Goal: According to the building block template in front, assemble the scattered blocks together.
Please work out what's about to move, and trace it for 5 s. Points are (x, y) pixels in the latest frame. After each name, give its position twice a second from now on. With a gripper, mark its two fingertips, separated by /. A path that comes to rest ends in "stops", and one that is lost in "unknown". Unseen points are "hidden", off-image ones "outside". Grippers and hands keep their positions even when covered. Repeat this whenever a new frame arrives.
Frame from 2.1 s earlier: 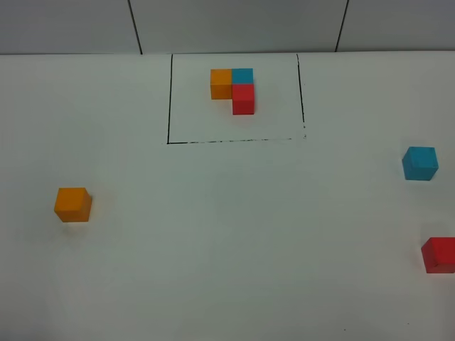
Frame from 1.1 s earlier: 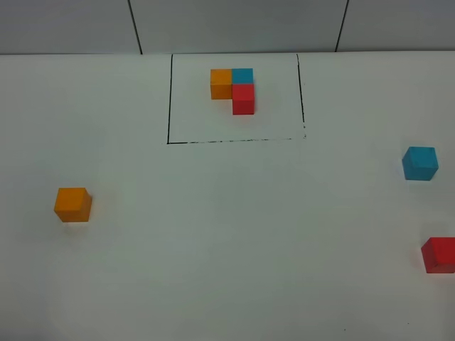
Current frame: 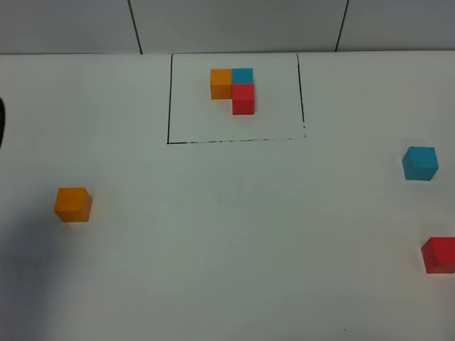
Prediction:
orange block: (73, 205) (73, 205) (73, 205) (73, 205) (73, 204) (85, 199) (148, 179) (204, 165) (236, 159) (240, 160) (241, 160)
left gripper: outside (53, 200)/(1, 196) (76, 211)/(17, 210) (89, 214)/(34, 214) (89, 213)/(45, 213) (96, 209)/(67, 204) (154, 194)/(142, 179) (205, 183)/(202, 164) (234, 179)/(236, 157) (237, 180)/(240, 158) (236, 180)/(240, 158)

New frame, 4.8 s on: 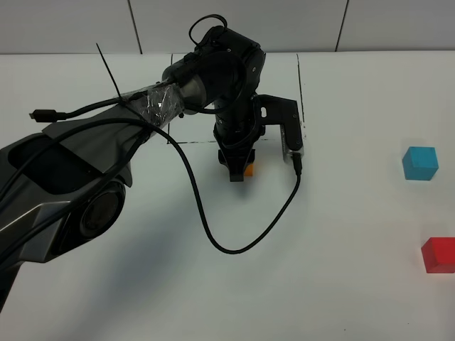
left gripper: (237, 180)/(240, 158) (236, 180)/(240, 158) (237, 182)/(242, 153) (244, 157)/(242, 138) (198, 132)/(185, 120) (131, 121)/(112, 114) (67, 126)/(47, 121) outside outside outside outside

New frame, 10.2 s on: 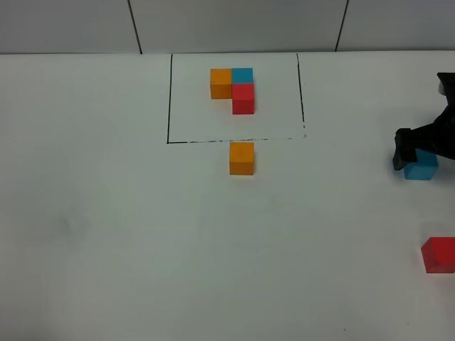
blue block: (420, 163) (378, 160) (336, 157) (307, 156) (286, 157) (275, 158) (270, 159) stops
right gripper: (397, 169)/(442, 154) (369, 173)/(393, 155) (340, 177)/(344, 155) (316, 179)/(312, 156) (295, 180)/(291, 156) (284, 181)/(280, 157) (279, 183)/(276, 158) (277, 184)/(274, 159) (279, 184)/(274, 159) stops

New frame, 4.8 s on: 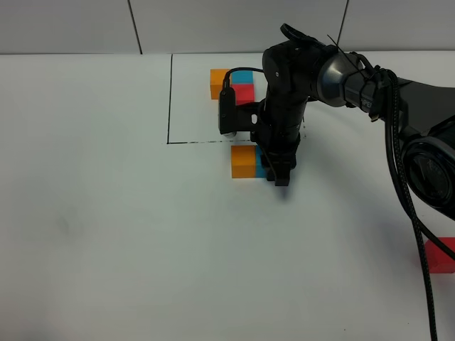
red block: (440, 255) (440, 255) (440, 255) (440, 255) (440, 255) (440, 255) (440, 255) (439, 254) (410, 242) (332, 216) (283, 203)
right gripper: (282, 185)/(275, 160) (279, 185)/(274, 158) (302, 168)/(315, 155) (387, 182)/(407, 179) (409, 226)/(437, 221) (419, 259)/(454, 251) (414, 266)/(454, 259) (418, 269)/(454, 262) (395, 257)/(430, 254) (316, 231)/(353, 231) (268, 217)/(299, 215)

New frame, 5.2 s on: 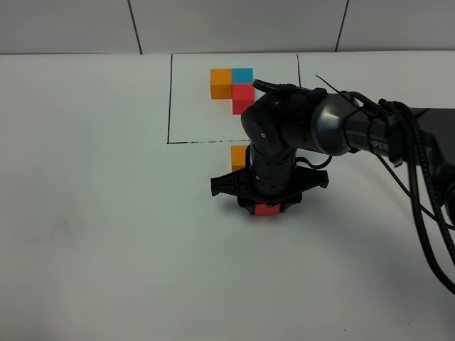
red block: (267, 198) (269, 195) (270, 190) (271, 184) (272, 181) stops
right gripper: (252, 212)/(282, 210) (255, 211)/(284, 208) (256, 205)/(285, 202) (257, 199)/(286, 197) (258, 197)/(287, 194) (258, 196)/(286, 194) (257, 195)/(285, 193) (256, 195)/(286, 193) (248, 196)/(306, 191) (267, 188)/(338, 181) (304, 210)/(377, 206)

